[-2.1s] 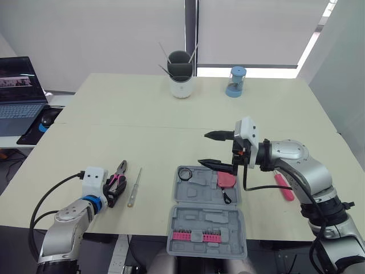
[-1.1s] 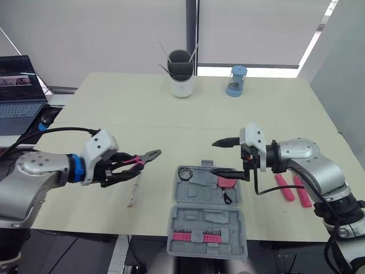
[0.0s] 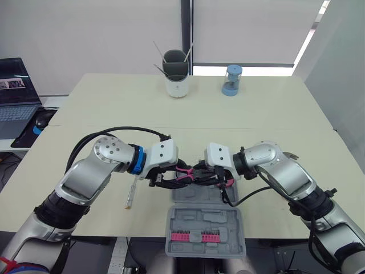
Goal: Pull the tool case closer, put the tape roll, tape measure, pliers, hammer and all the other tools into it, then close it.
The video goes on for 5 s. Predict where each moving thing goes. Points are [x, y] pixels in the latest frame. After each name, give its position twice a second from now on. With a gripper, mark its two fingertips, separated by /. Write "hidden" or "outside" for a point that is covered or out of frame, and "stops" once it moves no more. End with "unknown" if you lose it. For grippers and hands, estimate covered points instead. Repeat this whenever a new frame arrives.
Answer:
pink and black pliers: [185, 174] [189, 174] [202, 190] [202, 190] [198, 190] stops
left gripper: [190, 167]/[191, 182] [184, 163]/[184, 190] [164, 170]/[163, 201] [161, 174]/[160, 207] [160, 173]/[159, 206] [160, 174]/[159, 206] [161, 174]/[159, 207] [161, 175]/[160, 208] [126, 170]/[133, 195] [91, 165]/[106, 183] [64, 160]/[86, 172]
right gripper: [193, 167]/[193, 181] [200, 167]/[200, 179] [212, 185]/[212, 194] [211, 186]/[211, 194] [207, 184]/[207, 195] [208, 177]/[208, 198] [204, 181]/[204, 193] [200, 184]/[201, 187] [246, 173]/[241, 180] [291, 162]/[282, 173] [326, 153]/[313, 168]

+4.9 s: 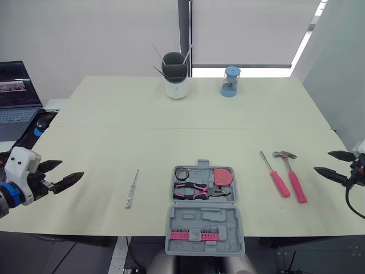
pink and black pliers: [198, 192] [198, 192] [198, 192] [198, 192] [198, 192] [201, 189] [198, 181] [199, 174] [200, 168] stops
grey tool case: [206, 210] [206, 210] [206, 210] [206, 210] [206, 210] [206, 208] [204, 198] [204, 190] [205, 183] stops
black tape roll: [183, 174] [183, 174] [183, 174] [183, 174] [183, 174] [186, 171] [183, 165] [184, 159] [186, 153] stops
pink tape measure: [224, 178] [224, 178] [224, 178] [224, 178] [224, 178] [227, 177] [223, 169] [222, 163] [223, 158] stops
left gripper: [63, 161]/[84, 172] [69, 157]/[90, 170] [106, 164]/[119, 177] [153, 196]/[154, 199] [169, 198]/[171, 201] [177, 197]/[178, 199] [175, 190]/[176, 192] [176, 182]/[177, 184] [179, 176]/[180, 178] [176, 175]/[178, 177] [174, 174]/[175, 176]
right gripper: [327, 152]/[314, 168] [323, 153]/[309, 169] [287, 167]/[282, 183] [249, 198]/[250, 204] [240, 199]/[240, 202] [237, 202]/[236, 204] [232, 192]/[232, 194] [231, 185]/[231, 187] [232, 179]/[232, 182] [234, 178]/[234, 180] [237, 177]/[237, 179]

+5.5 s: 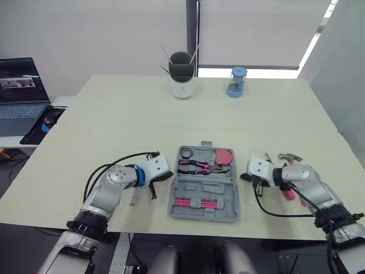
left gripper: [172, 172]/[173, 175] [127, 159]/[138, 169] [92, 161]/[111, 172] [93, 168]/[114, 177] [97, 182]/[118, 191] [108, 186]/[131, 192] [124, 181]/[149, 184] [130, 185]/[148, 187] [135, 185]/[141, 186] [132, 184]/[140, 184] [130, 182]/[139, 183]
right gripper: [240, 175]/[240, 178] [278, 150]/[270, 159] [327, 151]/[308, 164] [317, 157]/[301, 170] [254, 152]/[248, 175] [216, 148]/[216, 177] [216, 147]/[216, 175] [219, 150]/[217, 177] stops

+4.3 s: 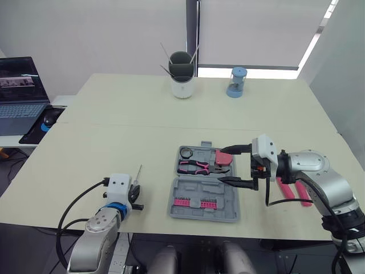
clear tester screwdriver: [135, 184] [134, 184] [134, 182] [156, 181] [184, 181] [193, 183] [197, 182] [199, 183] stops
left gripper: [133, 184]/[139, 185] [129, 183]/[141, 184] [130, 182]/[137, 182] [154, 179]/[157, 182] [180, 178]/[181, 183] [190, 180]/[191, 186] [194, 180]/[194, 184] [197, 180]/[197, 185] [199, 178]/[200, 188] [201, 181]/[201, 184] [200, 180]/[200, 184]
right gripper: [220, 151]/[217, 179] [220, 151]/[217, 179] [220, 151]/[218, 179] [222, 156]/[218, 184] [224, 162]/[217, 190] [228, 167]/[222, 196] stops

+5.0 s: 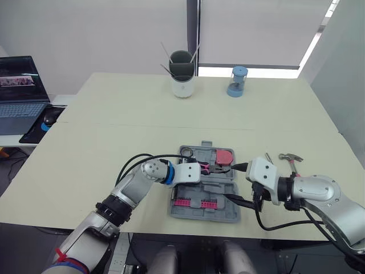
left gripper: [200, 180]/[200, 184] [200, 176]/[200, 179] [141, 148]/[153, 166] [74, 162]/[98, 168] [73, 158]/[98, 164] [153, 119]/[170, 139] [186, 132]/[196, 158] [218, 144]/[222, 176] [220, 142]/[223, 175] stops
right gripper: [230, 167]/[223, 194] [237, 166]/[230, 192] [297, 155]/[284, 174] [349, 170]/[328, 179] [350, 164]/[330, 173] [334, 159]/[314, 170] [318, 160]/[299, 168] [302, 160]/[283, 167] [300, 161]/[286, 166] [298, 161]/[289, 165] [291, 161]/[285, 163]

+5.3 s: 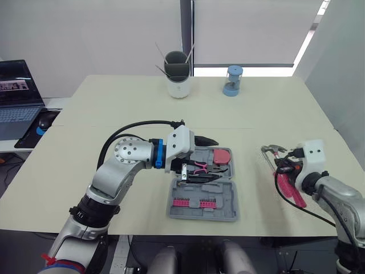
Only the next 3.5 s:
pink-handled hammer: [286, 175] [263, 196] [258, 197] [258, 197] [258, 197] [258, 197] [256, 196] [253, 193]
left gripper: [219, 144]/[222, 176] [217, 148]/[219, 182] [215, 151]/[217, 184] [215, 155]/[217, 188] [213, 156]/[216, 189] [208, 156]/[213, 188] [205, 156]/[211, 188] [204, 158]/[211, 189]
right gripper: [282, 160]/[276, 162] [259, 179]/[254, 181] [255, 180]/[249, 183] [258, 170]/[251, 188] [259, 168]/[252, 188] [257, 172]/[252, 184] [256, 176]/[251, 182] [254, 178]/[249, 182]

